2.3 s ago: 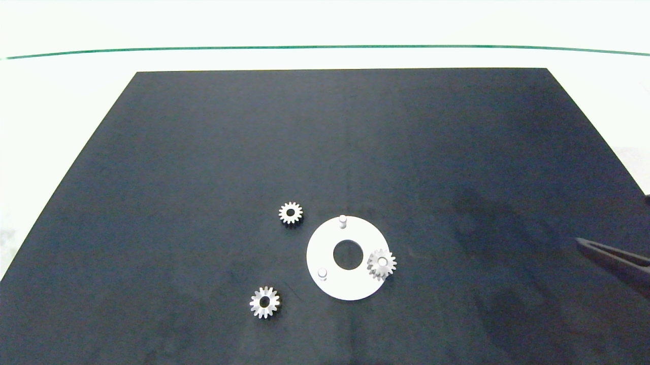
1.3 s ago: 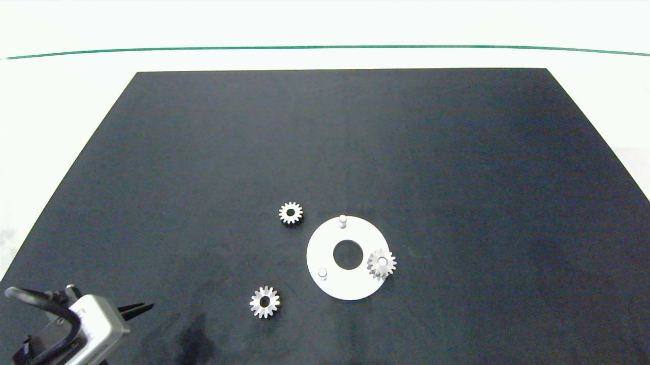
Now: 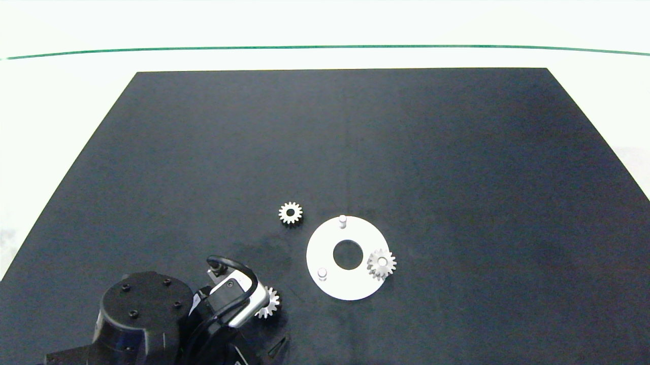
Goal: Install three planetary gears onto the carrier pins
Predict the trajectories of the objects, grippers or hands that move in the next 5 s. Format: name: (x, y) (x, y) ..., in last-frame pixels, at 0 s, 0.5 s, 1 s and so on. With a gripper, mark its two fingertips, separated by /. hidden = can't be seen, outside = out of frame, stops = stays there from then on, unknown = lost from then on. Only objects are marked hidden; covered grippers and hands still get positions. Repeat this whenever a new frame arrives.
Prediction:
small silver gear: (265, 302) (265, 302) (265, 302) (266, 303) (267, 304) (268, 305) (269, 304) (278, 291) (287, 280) (307, 277) (328, 279)
robot's left gripper: (244, 285)/(281, 333) (250, 287)/(280, 326) (254, 291)/(279, 322) (261, 290)/(279, 312) (264, 295)/(275, 310) (268, 298)/(274, 305) (269, 301)/(272, 304) (279, 285)/(281, 288) (288, 273)/(291, 276) (304, 273)/(307, 276) (328, 271)/(331, 275)

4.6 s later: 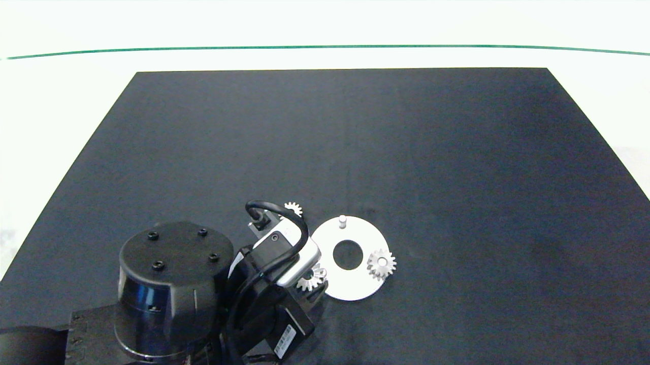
small silver gear: (311, 276) (331, 280) (336, 278) (331, 275) (328, 272) (328, 271) (324, 272) stops
robot's left gripper: (309, 270)/(312, 273) (330, 271)/(333, 275) (334, 266)/(337, 269) (328, 264)/(331, 267) (325, 262)/(328, 265) (329, 263)/(332, 266) (323, 261)/(325, 264) (321, 263)/(324, 266) (301, 240)/(346, 289) (298, 230)/(344, 282) (258, 174)/(305, 212)

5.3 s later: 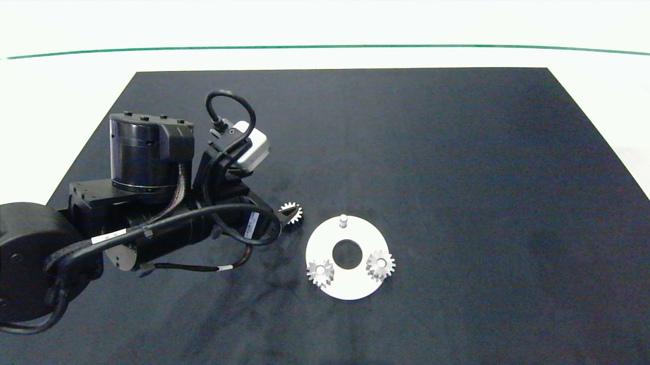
robot's left gripper: (249, 173)/(293, 208) (268, 183)/(310, 218) (273, 194)/(312, 229) (265, 197)/(301, 229) (269, 199)/(300, 225) (273, 202)/(297, 223) (277, 206)/(295, 222) (283, 210)/(295, 221) (287, 213)/(293, 219) (289, 217)/(291, 219) (289, 215)/(289, 215)

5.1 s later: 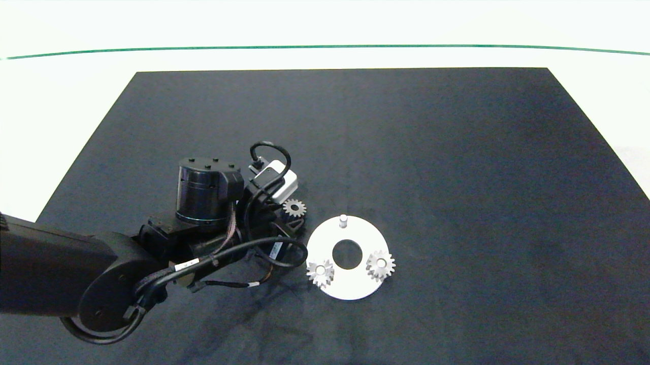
robot's left gripper: (289, 213)/(289, 213) (290, 212)/(290, 213) (281, 208)/(298, 225) (269, 197)/(308, 232) (268, 192)/(307, 228) (274, 194)/(309, 225) (272, 198)/(301, 224) (274, 200)/(298, 222) (277, 203)/(294, 219) (279, 206)/(292, 217) (282, 210)/(288, 216)

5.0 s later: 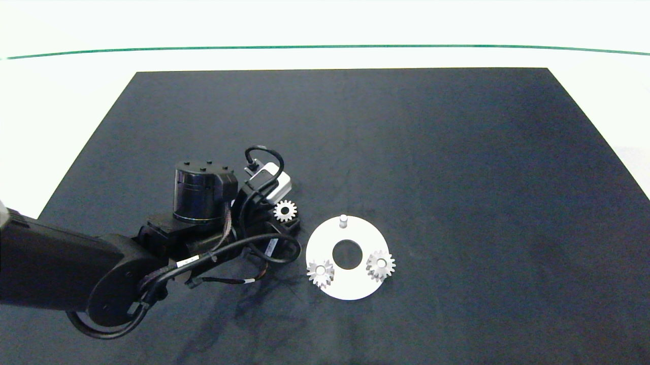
robot's left gripper: (282, 210)/(288, 216) (284, 214)/(286, 215) (288, 213)/(289, 214) (296, 208)/(298, 210) (271, 187)/(312, 225) (271, 195)/(310, 232) (268, 199)/(300, 229) (269, 203)/(296, 228) (273, 208)/(293, 227) (276, 212)/(290, 225) (281, 214)/(289, 222)

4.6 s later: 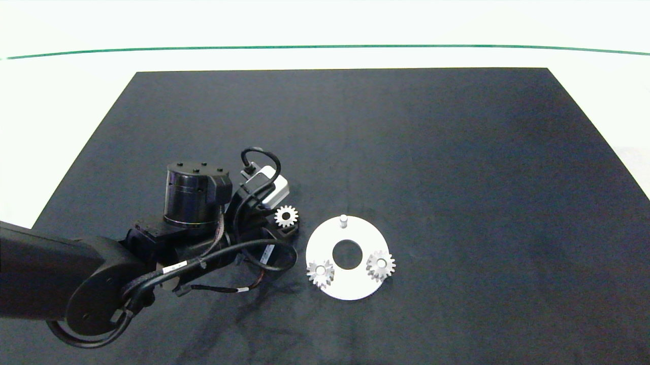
small silver gear: (286, 217) (288, 216) (288, 216) (288, 216) (289, 210) (296, 209) (315, 216) (330, 215) (338, 216) (345, 216) (346, 216)
robot's left gripper: (277, 213)/(290, 225) (281, 215)/(289, 222) (283, 219)/(285, 221) (284, 221)/(284, 221) (285, 216)/(285, 216) (292, 205)/(292, 205) (313, 215)/(313, 215) (329, 215)/(329, 215) (338, 216)/(338, 216) stops

